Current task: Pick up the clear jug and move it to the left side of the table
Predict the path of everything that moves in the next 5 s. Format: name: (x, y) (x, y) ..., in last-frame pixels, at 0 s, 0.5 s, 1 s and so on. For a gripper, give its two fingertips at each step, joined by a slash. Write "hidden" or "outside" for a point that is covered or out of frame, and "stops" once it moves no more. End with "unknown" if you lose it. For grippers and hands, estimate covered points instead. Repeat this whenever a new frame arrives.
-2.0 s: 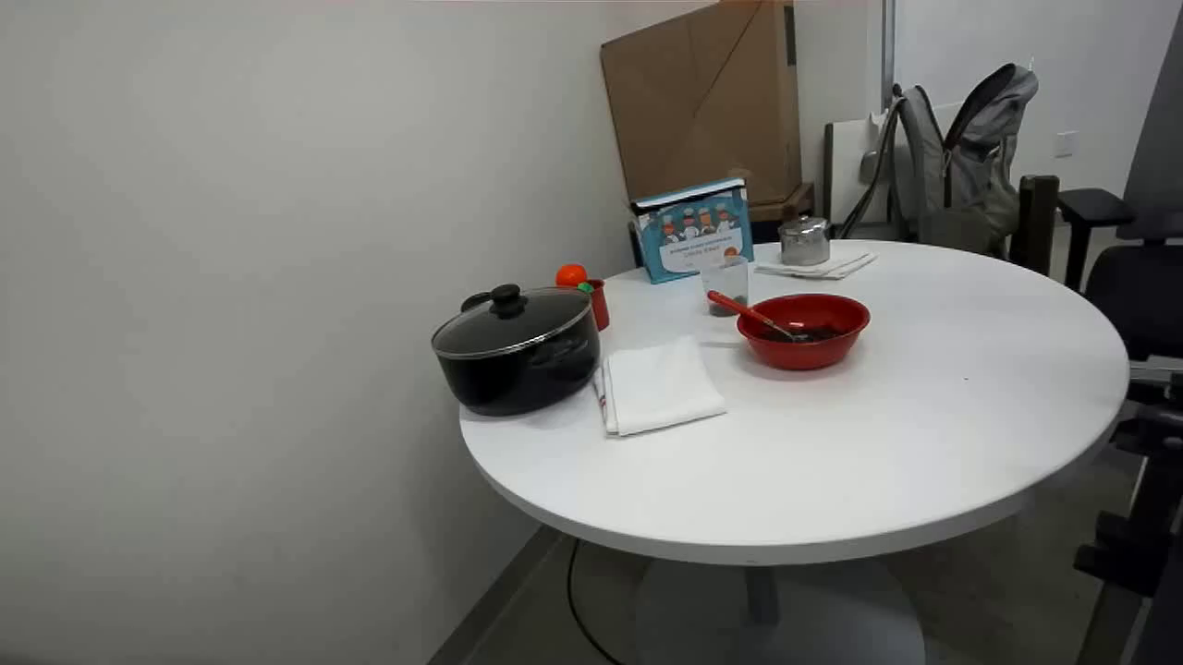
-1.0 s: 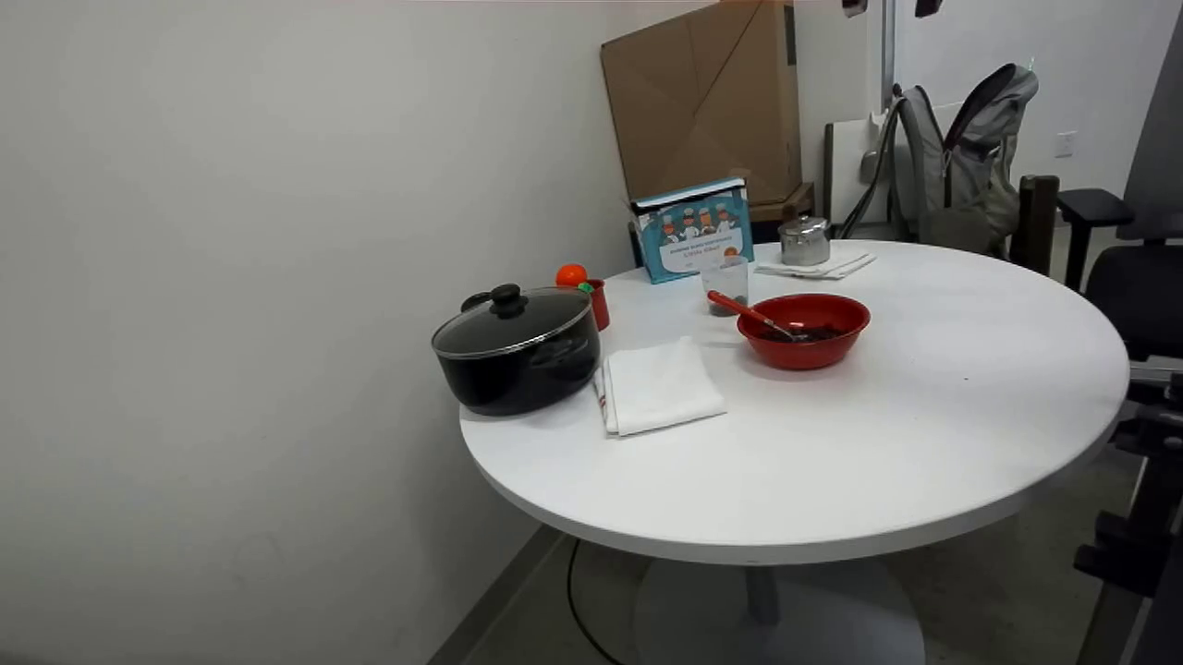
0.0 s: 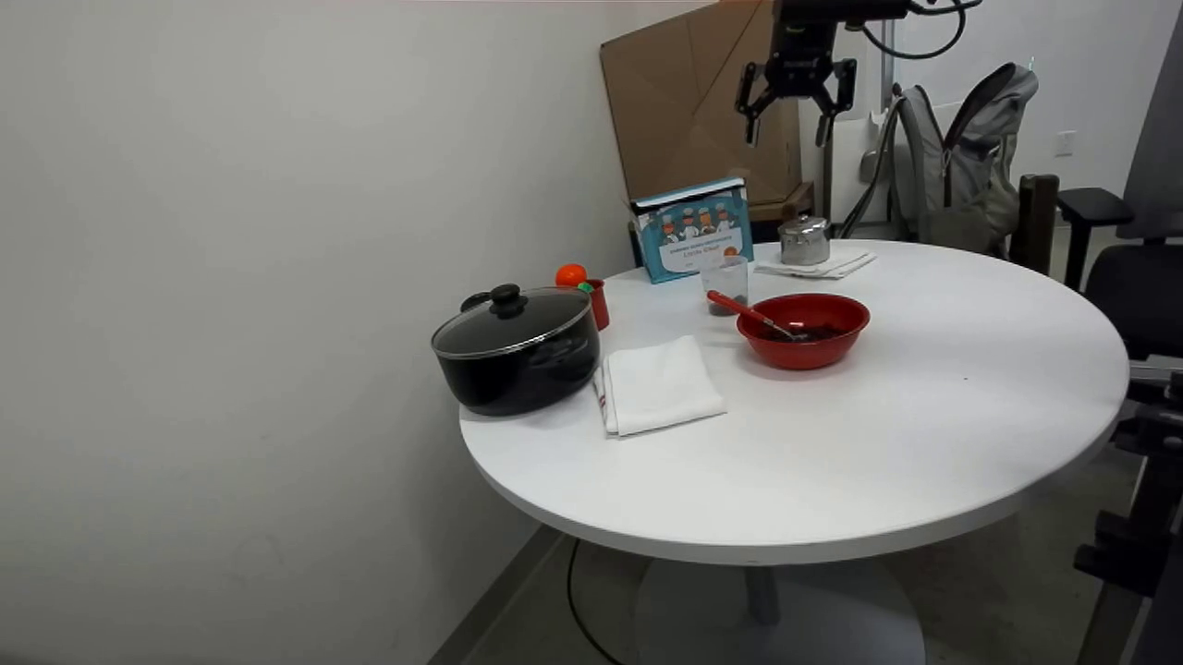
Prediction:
gripper: (818, 146)/(756, 148) (786, 204)/(729, 207) (765, 244)/(711, 247) (777, 265)/(726, 270) (767, 262)/(744, 265) (756, 244)/(754, 244) (800, 216)/(773, 220) (813, 202)/(755, 209) (800, 225)/(743, 229) (789, 236)/(734, 239) (790, 277)/(740, 280)

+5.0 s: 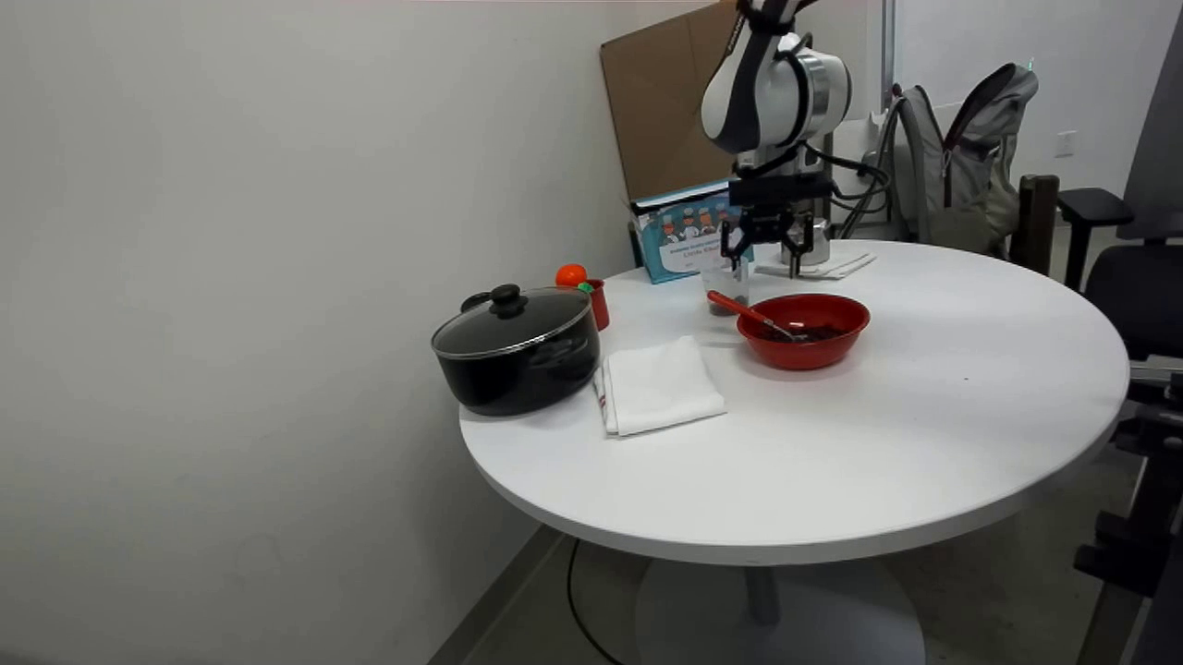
clear measuring jug: (725, 284) (727, 283) (713, 264) (763, 197) (813, 129) (896, 34) (950, 1) (998, 7) (1018, 28) (1012, 96) (917, 185)
gripper: (790, 277)/(740, 280) (761, 304)/(741, 305) (736, 279)/(732, 279) (770, 243)/(766, 243) (846, 143)/(842, 144) (932, 16)/(930, 16) outside outside (993, 41)/(1000, 39) (974, 134)/(980, 133) (898, 203)/(900, 205)

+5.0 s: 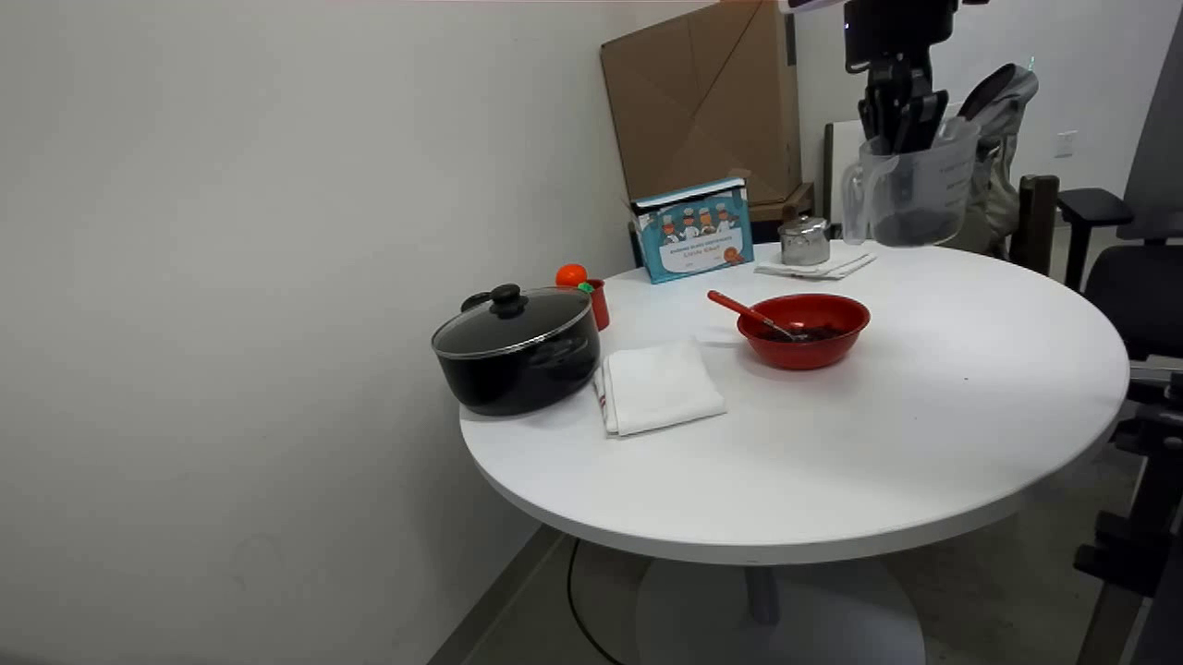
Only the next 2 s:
clear measuring jug: (917, 185) (889, 283) (895, 348) (911, 381) (915, 386)
gripper: (898, 203)/(900, 205) (881, 291)/(882, 293) (901, 354)/(900, 357) (918, 389)/(916, 392) (913, 371)/(902, 391)

